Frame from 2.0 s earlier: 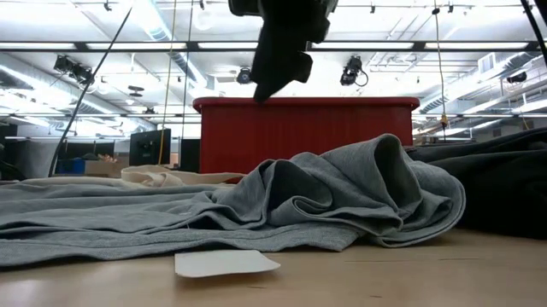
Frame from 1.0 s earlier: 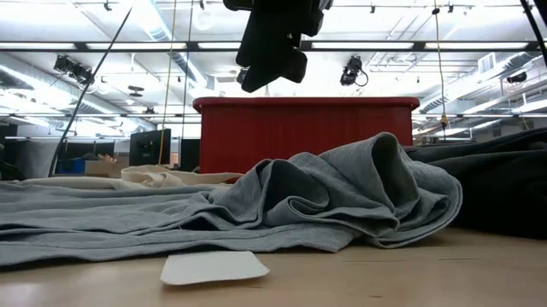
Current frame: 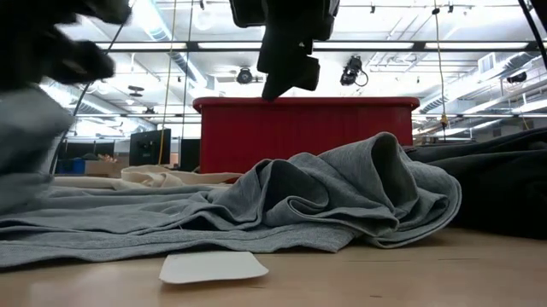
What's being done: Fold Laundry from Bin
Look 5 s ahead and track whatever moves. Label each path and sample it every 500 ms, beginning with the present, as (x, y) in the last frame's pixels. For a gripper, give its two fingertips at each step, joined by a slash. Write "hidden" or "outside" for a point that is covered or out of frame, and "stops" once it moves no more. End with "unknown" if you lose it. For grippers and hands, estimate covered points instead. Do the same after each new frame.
robot's left gripper: (13, 111)/(11, 111) (149, 170)/(147, 169) (166, 156)/(146, 146) (16, 150)/outside outside outside (3, 135)/(3, 135) (167, 95)/(167, 95) (212, 140)/(212, 140) (227, 163)/(229, 163) (265, 102)/(263, 82)
robot's right gripper: (268, 69)/(272, 96) (274, 59)/(283, 88) (274, 51)/(285, 73) (271, 50)/(282, 72) (271, 47)/(283, 70) (266, 43)/(278, 67) (266, 43)/(279, 67) (266, 42)/(279, 66) (268, 39)/(283, 63) (303, 39)/(315, 61) (398, 20)/(401, 57)

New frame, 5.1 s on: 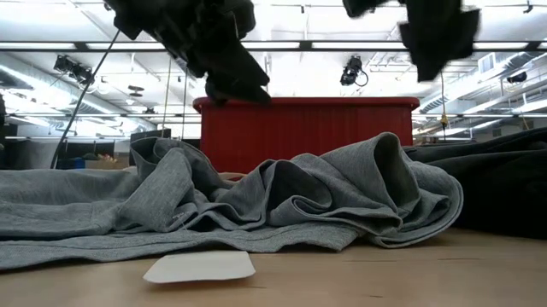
gray Reebok t-shirt: (234, 203) (234, 203) (234, 203) (235, 200) (234, 184) (222, 181) (207, 196) (205, 203) (205, 203) (204, 203) (199, 205)
robot's left gripper: (270, 101)/(268, 82) (285, 108)/(282, 94) (275, 118)/(276, 100) (268, 111)/(270, 89) (267, 80)/(268, 55) outside (207, 9)/outside (207, 9)/outside (175, 21)/outside (206, 107)/(201, 88) (189, 184)/(179, 183)
robot's right gripper: (417, 41)/(424, 76) (400, 112)/(412, 117) (394, 149)/(397, 150) (399, 130)/(400, 130) (338, 61)/(338, 62) (239, 26)/(239, 27) (177, 119)/(178, 120) (176, 127)/(185, 142) (213, 77)/(233, 107) (300, 79)/(330, 116) (343, 85)/(375, 126)

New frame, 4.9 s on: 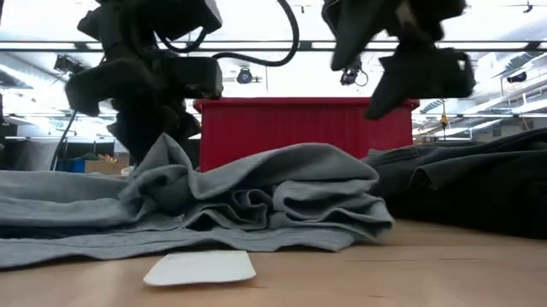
gray Reebok t-shirt: (200, 204) (195, 208) (195, 208) (195, 208) (195, 211) (188, 207) (184, 206) (174, 202) (164, 199) (154, 196) (162, 200)
robot's left gripper: (180, 188)/(170, 187) (169, 117)/(152, 103) outside outside outside outside outside outside outside outside outside
robot's right gripper: (334, 71)/(367, 116) (366, 90)/(397, 133) (360, 91)/(375, 128) (344, 125)/(360, 151) (334, 111)/(356, 146) (371, 75)/(354, 121) (350, 160)/(375, 185) (326, 165)/(343, 180) (223, 162)/(245, 178) (268, 86)/(287, 118) (313, 202)/(345, 225)

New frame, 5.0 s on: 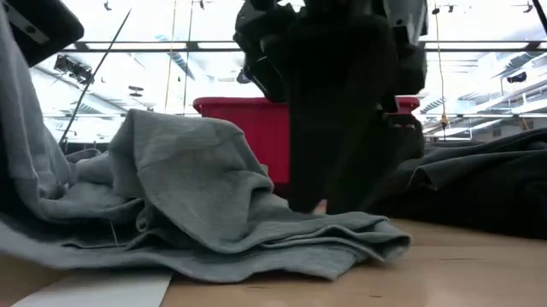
gray Reebok t-shirt: (162, 200) (180, 208) (178, 208) (187, 163) (214, 117) (233, 142) (243, 170) (241, 183) (248, 183) stops
robot's left gripper: outside outside outside outside outside outside (74, 101)/(73, 100) (99, 165)/(99, 164) (123, 174)/(129, 166) (145, 119)/(143, 85) (172, 137)/(154, 102)
robot's right gripper: (313, 202)/(345, 225) (332, 199)/(357, 217) (334, 267)/(329, 260) (378, 205)/(376, 208) outside outside (449, 103)/(448, 108) (402, 151)/(403, 159) (363, 119)/(373, 146) (319, 21)/(323, 56) (294, 56)/(298, 90)

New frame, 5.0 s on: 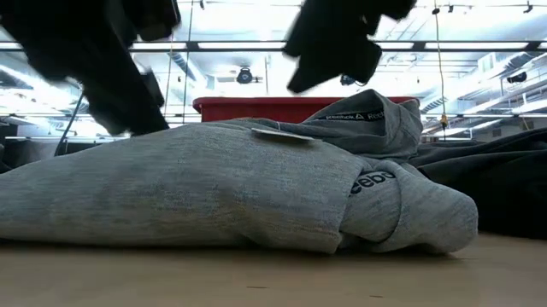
gray Reebok t-shirt: (248, 183) (227, 189) (224, 189) (224, 188) (225, 181) (227, 175) (283, 93) (302, 69) (322, 66) (384, 88) (430, 100)
robot's left gripper: (172, 137)/(154, 102) (194, 156)/(187, 136) (207, 70)/(182, 26) (244, 141)/(194, 133) (236, 206)/(189, 239) (235, 186)/(231, 189) (284, 54)/(286, 50) (307, 37)/(309, 32) (338, 23)/(340, 17) (403, 39)/(406, 33) (450, 47)/(454, 44)
robot's right gripper: (294, 56)/(298, 90) (280, 182)/(297, 189) (291, 70)/(305, 87) (332, 60)/(343, 79) (349, 55)/(360, 75) (372, 24)/(384, 45) outside outside (326, 85)/(340, 98) (401, 94)/(410, 97) (442, 95)/(451, 95)

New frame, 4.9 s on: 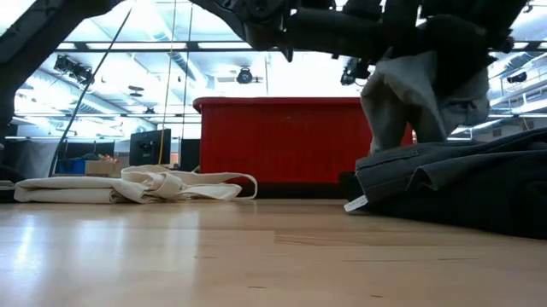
gray Reebok t-shirt: (424, 98) (454, 106) (468, 114) stops
robot's left gripper: (442, 45)/(446, 42) (473, 88)/(478, 85) (492, 94)/(533, 56) (413, 76)/(442, 38) (391, 67)/(415, 25) (345, 37)/(361, 6) (309, 45)/(320, 27) (299, 50)/(309, 34) (266, 52)/(280, 43) (260, 84)/(274, 75) (263, 84)/(278, 73)
robot's right gripper: (429, 96)/(438, 95) (534, 130)/(543, 136) outside outside/(504, 7) outside outside (343, 8)/(344, 10) (321, 6)/(323, 7) (316, 37)/(317, 39) (311, 54)/(312, 55) (314, 56)/(315, 57)

